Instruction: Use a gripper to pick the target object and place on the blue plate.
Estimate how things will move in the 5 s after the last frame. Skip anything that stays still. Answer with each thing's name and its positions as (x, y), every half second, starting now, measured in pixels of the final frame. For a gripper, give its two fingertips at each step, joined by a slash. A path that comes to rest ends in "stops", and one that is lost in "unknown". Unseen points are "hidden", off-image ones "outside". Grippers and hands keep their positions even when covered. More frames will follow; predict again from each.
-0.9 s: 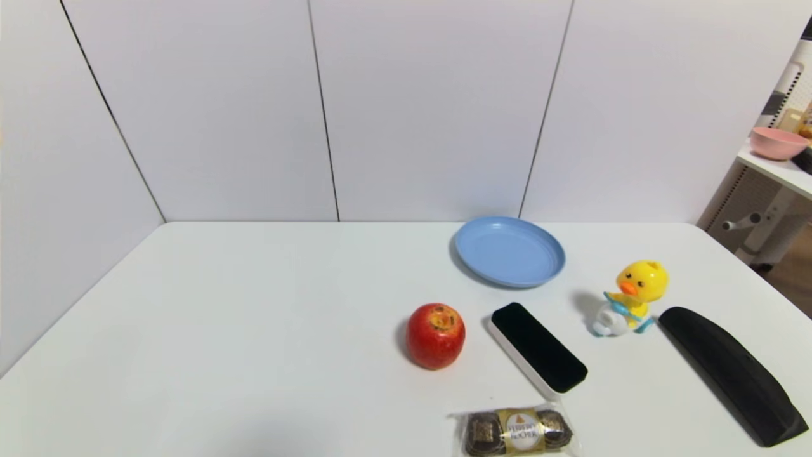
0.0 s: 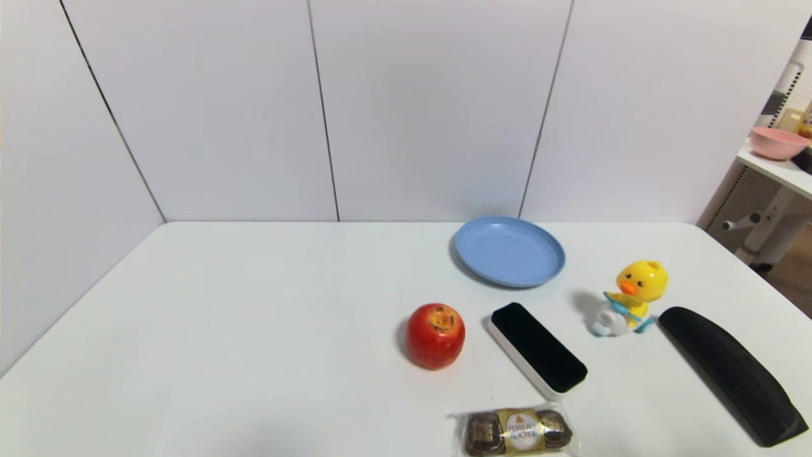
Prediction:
robot's right gripper: outside (757, 124)/outside (609, 255)/(670, 237) (627, 292)/(686, 268) (632, 300)/(691, 281) (617, 295)/(673, 277) (610, 295)/(665, 278) (604, 291)/(658, 275) (601, 295)/(655, 278) (600, 296)/(653, 279) (610, 294)/(642, 283)

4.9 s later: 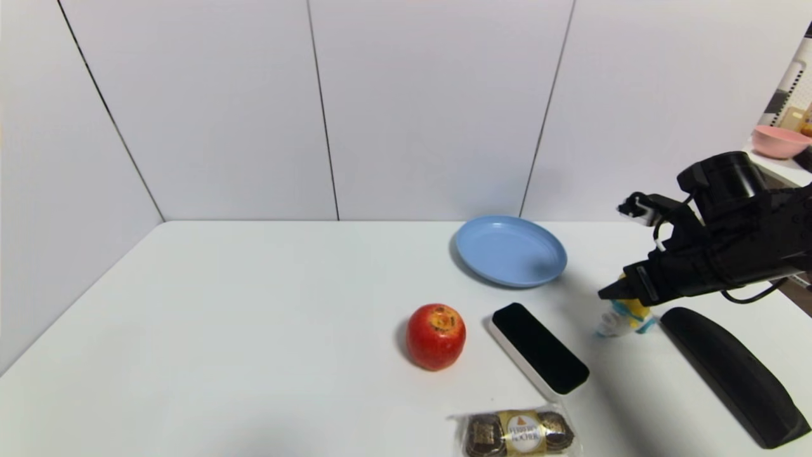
yellow toy duck on scooter: (632, 298) (632, 298) (617, 249) (579, 200) (519, 191) (508, 217) stops
robot's right gripper: (608, 294)/(643, 283) (610, 294)/(642, 284) (612, 267)/(645, 256) (558, 181)/(586, 171) (493, 185)/(516, 175) (493, 216)/(514, 206) (500, 219)/(528, 205) (524, 176)/(562, 161) (723, 193)/(772, 165) outside outside

